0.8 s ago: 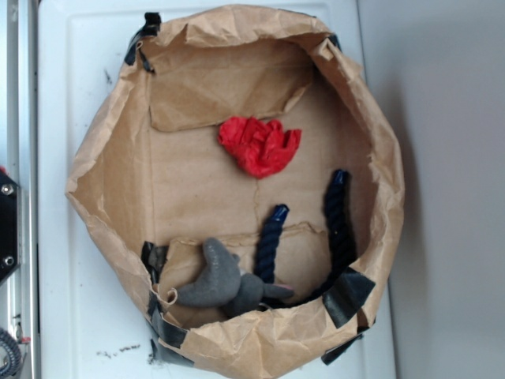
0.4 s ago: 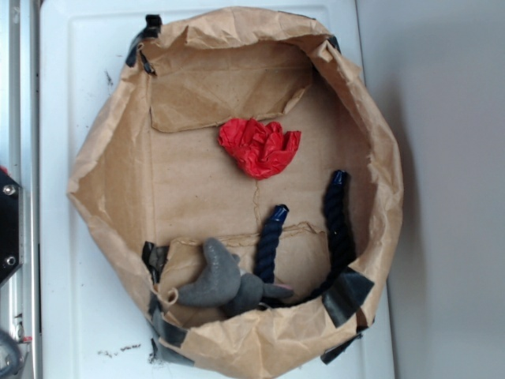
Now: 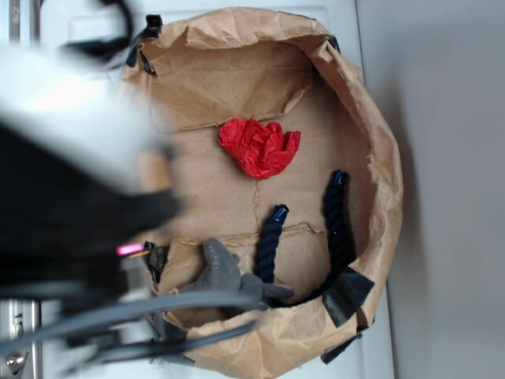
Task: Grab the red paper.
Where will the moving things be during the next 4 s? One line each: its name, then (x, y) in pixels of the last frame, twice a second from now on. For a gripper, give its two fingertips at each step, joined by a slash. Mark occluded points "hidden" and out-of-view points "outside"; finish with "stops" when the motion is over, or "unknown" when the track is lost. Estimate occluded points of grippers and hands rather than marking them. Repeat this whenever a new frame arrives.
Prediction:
crumpled red paper: (259, 147) (259, 147) (259, 147) (260, 148) (268, 151) (276, 154) (252, 154) (220, 152) (200, 152)
black robot gripper: (162, 87)/(162, 241) (196, 92)/(196, 227) (229, 98)/(229, 213) (258, 106)/(257, 199) (264, 121)/(261, 187) (271, 137)/(264, 175) (244, 137)/(239, 173) (209, 134)/(206, 174) (188, 132)/(186, 175)

